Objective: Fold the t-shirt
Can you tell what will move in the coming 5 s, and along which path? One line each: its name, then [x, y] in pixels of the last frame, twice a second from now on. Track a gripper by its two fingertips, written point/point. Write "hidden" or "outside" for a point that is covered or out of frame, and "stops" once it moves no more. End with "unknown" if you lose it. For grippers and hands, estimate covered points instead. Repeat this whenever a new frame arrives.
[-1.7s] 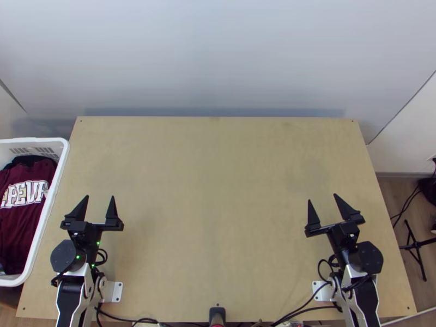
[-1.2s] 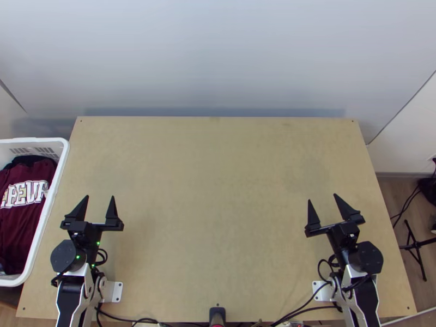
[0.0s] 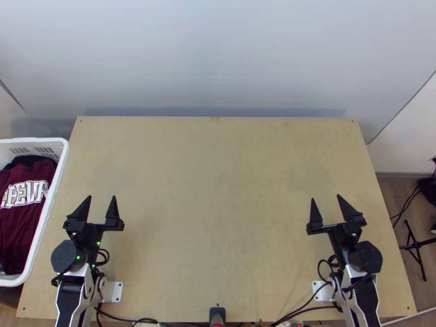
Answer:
robot's left gripper: [97, 198]/[121, 199] [95, 197]/[121, 199] [82, 190]/[110, 192] [68, 159]/[99, 161] [78, 116]/[106, 114] [83, 104]/[110, 100] [31, 129]/[56, 120] [4, 158]/[28, 148] outside/[6, 158] outside/[3, 167] outside/[7, 172]
robot's right gripper: [312, 198]/[339, 194] [321, 195]/[348, 195] [335, 174]/[367, 174] [335, 132]/[370, 130] [324, 105]/[356, 105] [313, 98]/[343, 101] [292, 116]/[320, 115] [282, 131]/[310, 129] [284, 145]/[310, 142] [283, 149]/[310, 145] [282, 153]/[308, 148]

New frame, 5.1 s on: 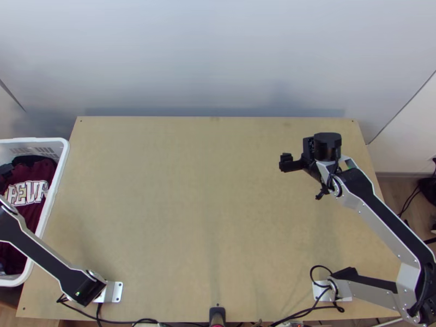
maroon t-shirt: [20, 208] [20, 208] [20, 208] [20, 207] [20, 204] [20, 195] [19, 176] [53, 184] [86, 190] [119, 193] [154, 196]
robot's left gripper: outside/[8, 174] outside outside outside outside outside outside [98, 107]/[98, 107] [179, 158]/[179, 158] [236, 183]/[236, 183] [287, 185]/[287, 185]
robot's right gripper: [282, 153]/[308, 148] [282, 157]/[308, 152] [282, 158]/[308, 153] [283, 159]/[309, 154] [286, 158]/[311, 154] [288, 157]/[314, 153] [296, 159]/[323, 156] [308, 161]/[335, 161] [316, 171]/[344, 173] [333, 178]/[360, 186] [356, 183]/[382, 197]

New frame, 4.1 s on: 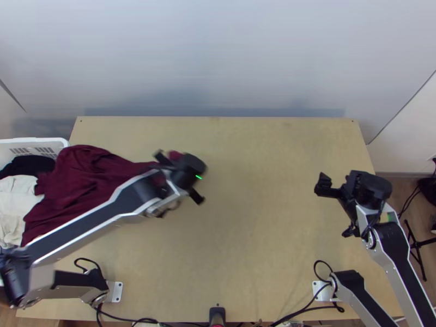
maroon t-shirt: [92, 191] [126, 194] [161, 197] [181, 198] [182, 199] [183, 199] [183, 199] [183, 199] [183, 199] [183, 199] [185, 196]
robot's left gripper: [191, 166]/[191, 166] [249, 183]/[249, 183] [294, 187]/[294, 187] [301, 175]/[301, 175] [251, 178]/[262, 197] [216, 165]/[236, 181] [172, 168]/[195, 180] [145, 177]/[169, 187] [131, 183]/[156, 191] [128, 183]/[153, 192] [129, 189]/[153, 197]
robot's right gripper: [320, 172]/[348, 175] [337, 180]/[364, 188] [362, 185]/[387, 200] [370, 187]/[393, 206] [353, 184]/[377, 198] [315, 189]/[340, 194] [286, 193]/[308, 192] [265, 180]/[285, 178] [259, 183]/[276, 179] [270, 175]/[270, 175] [286, 152]/[287, 152]

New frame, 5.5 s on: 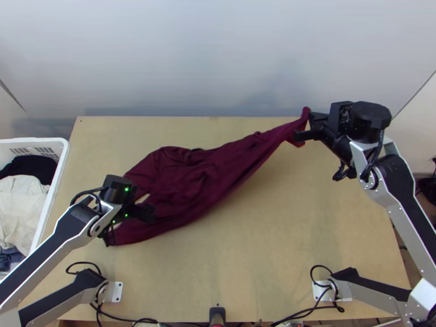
maroon t-shirt: [195, 184] [200, 182] [200, 183] [200, 183] [201, 183] [203, 177] [203, 160] [196, 116] [203, 94] [211, 106] [204, 55]
robot's left gripper: [130, 200]/[153, 208] [126, 212]/[147, 228] [126, 216]/[138, 239] [135, 219]/[141, 244] [138, 224]/[141, 239] [147, 220]/[147, 220] [117, 131]/[117, 131] [46, 73]/[46, 73] [14, 35]/[14, 35] [45, 27]/[45, 27] [43, 4]/[43, 4]
robot's right gripper: [309, 111]/[309, 111] [310, 111]/[310, 111] [309, 116]/[309, 116] [314, 117]/[314, 117] [317, 117]/[317, 117] [318, 113]/[319, 113] [321, 108]/[322, 108] [349, 68]/[349, 68] [386, 12]/[386, 12] outside outside

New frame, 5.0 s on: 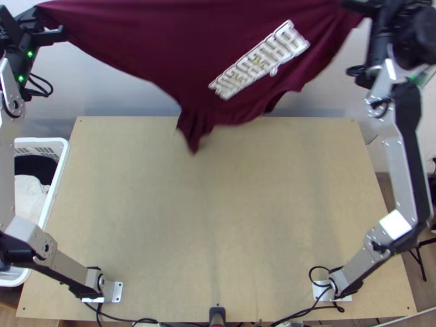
maroon t-shirt: [204, 55] [220, 129] [225, 171] [226, 188] [219, 193] stops
robot's left gripper: [43, 4]/[43, 4] [79, 90]/[79, 90] [107, 166]/[109, 167] [111, 195]/[133, 212] [125, 222]/[140, 244] [143, 176]/[161, 183] [178, 171]/[196, 174] [193, 166]/[211, 169] [201, 165]/[218, 168] [208, 172]/[211, 172] [195, 144]/[198, 145]
robot's right gripper: outside [363, 48]/[363, 48] [331, 153]/[331, 153] [322, 195]/[322, 195] [314, 206]/[314, 206] [317, 204]/[317, 204] [320, 202]/[321, 202] [324, 199]/[324, 199] stops

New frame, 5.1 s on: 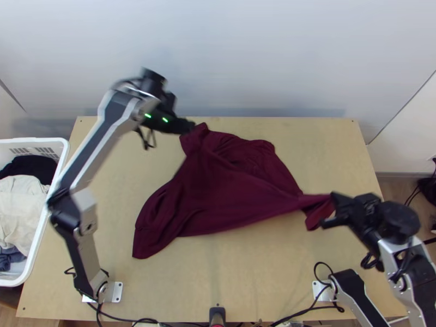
maroon t-shirt: [221, 190] [237, 181] [249, 190] [248, 192] [248, 194] [248, 195] [248, 197] [253, 162] [286, 152] [337, 177] [334, 187]
robot's left gripper: [190, 133]/[193, 134] [152, 105]/[155, 105] [170, 170]/[178, 172] [203, 185]/[220, 189] [225, 175]/[243, 178] [224, 167]/[241, 172] [241, 179]/[241, 179] [210, 128]/[210, 128] [121, 56]/[124, 55] [142, 117]/[154, 125] [184, 170]/[196, 187]
robot's right gripper: [331, 192]/[331, 192] [368, 133]/[368, 133] [378, 155]/[378, 155] [373, 166]/[373, 166] [371, 173]/[371, 173] [369, 174]/[369, 174] [364, 174]/[364, 174] [387, 155]/[388, 155] outside outside [416, 113]/[416, 113]

